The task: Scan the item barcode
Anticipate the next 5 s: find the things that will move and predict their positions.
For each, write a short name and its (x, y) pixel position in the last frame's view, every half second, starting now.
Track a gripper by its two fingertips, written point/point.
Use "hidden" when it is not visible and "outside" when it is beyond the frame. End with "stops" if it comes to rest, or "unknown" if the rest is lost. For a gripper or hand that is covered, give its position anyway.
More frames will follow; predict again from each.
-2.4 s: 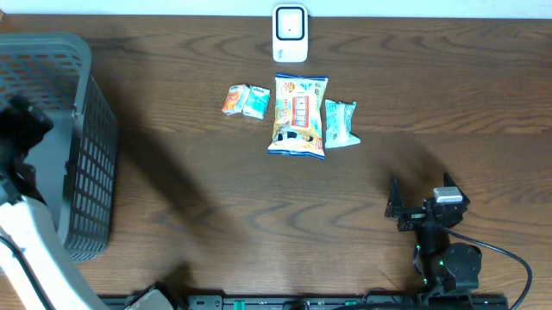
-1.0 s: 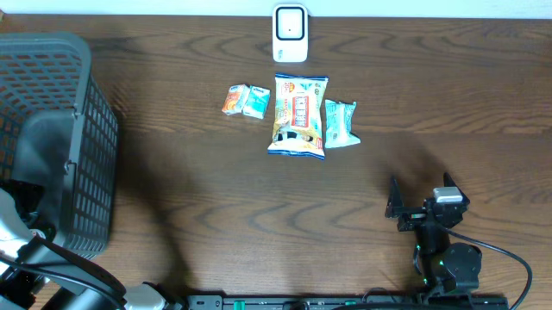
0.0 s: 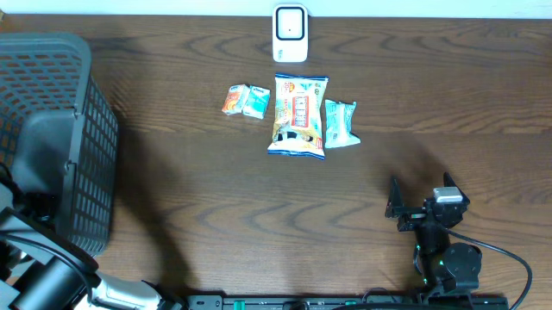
dark green packet with round label: hidden hidden hidden hidden hidden hidden hidden hidden hidden (16, 68) (90, 49)
left gripper: (36, 196)/(54, 201) (28, 203)/(47, 208) (28, 204)/(47, 208) (27, 201)/(47, 206) (25, 193)/(47, 200) (24, 191)/(47, 198) (24, 195)/(47, 201) (21, 191)/(42, 197) (8, 150)/(22, 157) (5, 87)/(16, 96) (84, 41)/(93, 52)

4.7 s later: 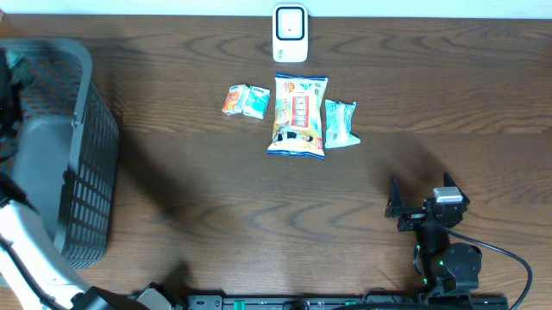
dark green packet with round label: (16, 68) (139, 36) (222, 67) (246, 113) (249, 124) stops
left gripper: (7, 62)/(17, 72) (135, 28)/(144, 38) (223, 61)/(230, 71) (249, 104)/(255, 116) (244, 101)/(249, 118) (235, 87)/(240, 109) (209, 109)/(218, 139) (202, 125)/(214, 156) stops
right gripper: (394, 178)/(447, 173) (394, 178)/(447, 173) (394, 178)/(447, 173) (394, 178)/(447, 173) (394, 178)/(447, 173) (394, 178)/(447, 173) (394, 178)/(447, 173) (394, 178)/(447, 173) (394, 178)/(448, 172) (374, 185)/(425, 165) (423, 213)/(496, 193)

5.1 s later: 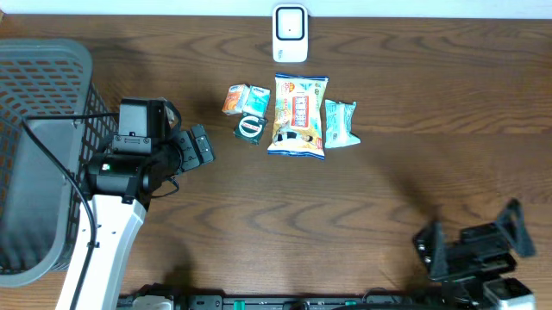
right gripper: (436, 220)/(515, 201) (413, 83)/(482, 66) (361, 90)/(389, 81) (325, 107)/(325, 104) (329, 93)/(329, 87) (345, 109)/(346, 94) (339, 119)/(343, 102) (338, 121)/(341, 107) (339, 124)/(343, 110) (335, 125)/(340, 110) (331, 125)/(336, 110)

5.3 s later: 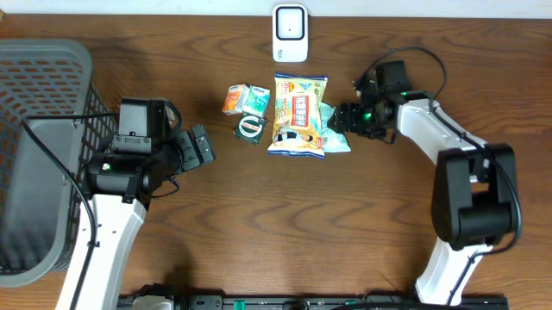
light teal wipes packet: (333, 128) (331, 130) (339, 114) (338, 101) (331, 97) (326, 95) (327, 97) (328, 98) (337, 107) (358, 125) (380, 144)
right gripper: (329, 126)/(335, 110) (324, 126)/(327, 120) (333, 111)/(333, 108) (331, 96)/(331, 94) (325, 94)/(325, 90) (320, 92)/(320, 88) (321, 93)/(321, 89) (321, 94)/(321, 91) (328, 104)/(330, 101) (344, 129)/(349, 124) (361, 153)/(369, 148)

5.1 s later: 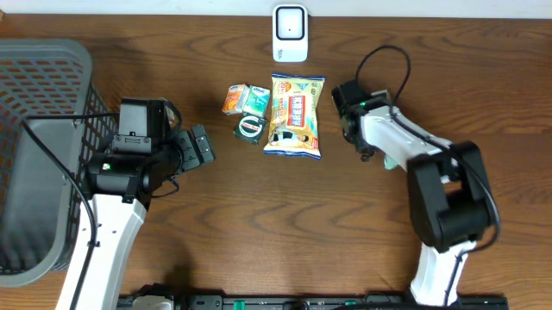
light teal wipes packet: (384, 148) (369, 149) (354, 150) (342, 151) (342, 146) (338, 106) (315, 53) hidden hidden hidden (332, 17)
right gripper: (364, 158)/(373, 152) (353, 147)/(364, 143) (342, 137)/(355, 133) (334, 135)/(347, 131) (334, 148)/(345, 143) (331, 108)/(341, 105) (308, 52)/(315, 49) (297, 37)/(302, 32) (289, 24)/(292, 19) (289, 27)/(293, 21) (320, 22)/(323, 16)

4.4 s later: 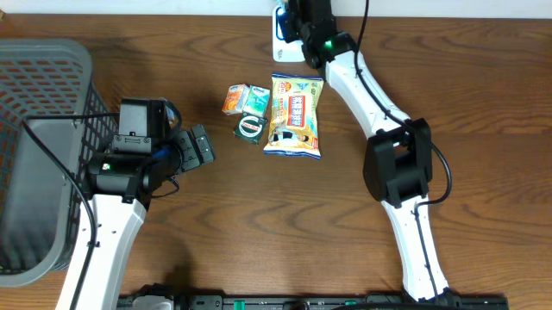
light teal wipes packet: hidden (332, 17) (415, 45) (492, 84) (505, 97) (505, 96) (512, 97) (521, 100) (527, 102) stops
right gripper: (283, 28)/(286, 22) (314, 23)/(317, 17) (409, 44)/(415, 41) (484, 74)/(492, 74) (476, 73)/(486, 75) (460, 76)/(471, 79) (483, 96)/(493, 94) (505, 92)/(511, 83) (484, 73)/(485, 63) (347, 86)/(347, 82) (312, 115)/(311, 103)

